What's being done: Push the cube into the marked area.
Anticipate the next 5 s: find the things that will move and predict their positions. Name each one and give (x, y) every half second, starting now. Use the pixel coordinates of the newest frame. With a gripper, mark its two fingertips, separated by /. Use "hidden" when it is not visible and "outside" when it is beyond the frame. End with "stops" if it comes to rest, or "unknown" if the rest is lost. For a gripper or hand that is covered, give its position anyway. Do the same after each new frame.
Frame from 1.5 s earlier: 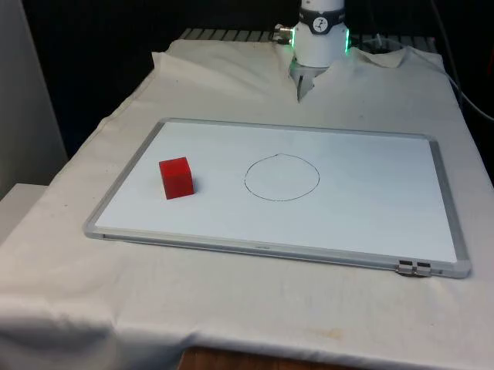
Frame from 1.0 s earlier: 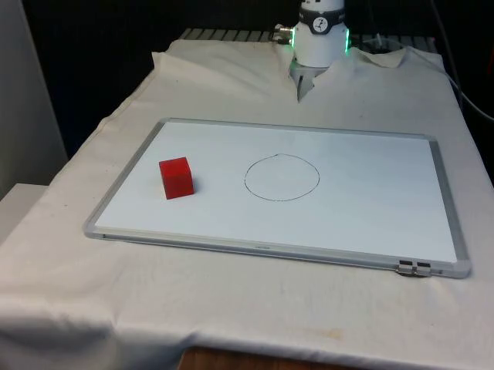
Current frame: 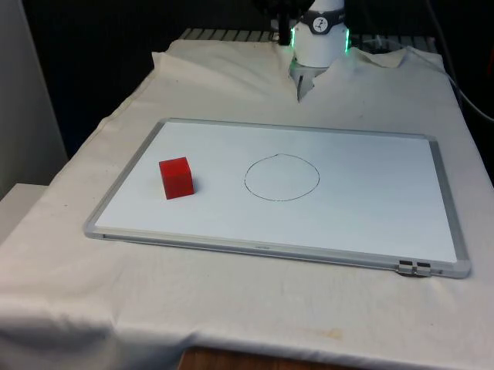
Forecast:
black gripper: (282, 43)/(286, 43) (261, 72)/(266, 72) (240, 100)/(245, 100) (218, 111)/(223, 111) (196, 117)/(201, 118) (178, 126)/(182, 128) (166, 142)/(171, 144) (155, 158)/(160, 160) (146, 170)/(151, 171) (146, 168)/(151, 170) (155, 169)/(160, 170)

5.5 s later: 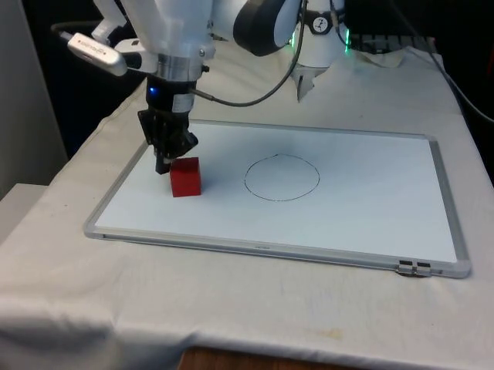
red cube: (185, 177) (197, 175) (203, 179) (218, 179) (235, 179) (252, 179) (259, 175) (261, 171) (270, 166) (279, 162) (290, 163)
black gripper: (160, 170)/(164, 172) (175, 166)/(179, 168) (179, 174)/(183, 176) (195, 180)/(199, 182) (214, 184)/(218, 186) (233, 189)/(238, 190) (238, 187)/(243, 189) (239, 176)/(243, 178) (246, 159)/(251, 160) (260, 148)/(264, 149) (271, 146)/(276, 147)

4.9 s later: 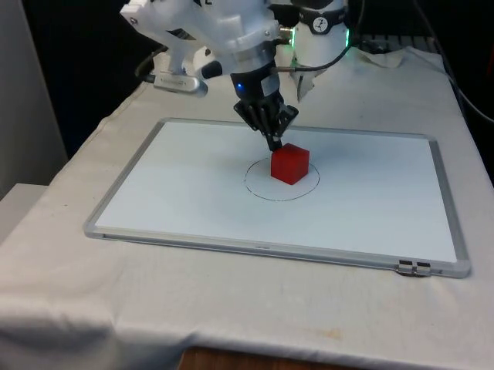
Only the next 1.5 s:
black gripper: (273, 149)/(278, 150) (262, 137)/(267, 137) (253, 127)/(257, 127) (247, 125)/(252, 125)

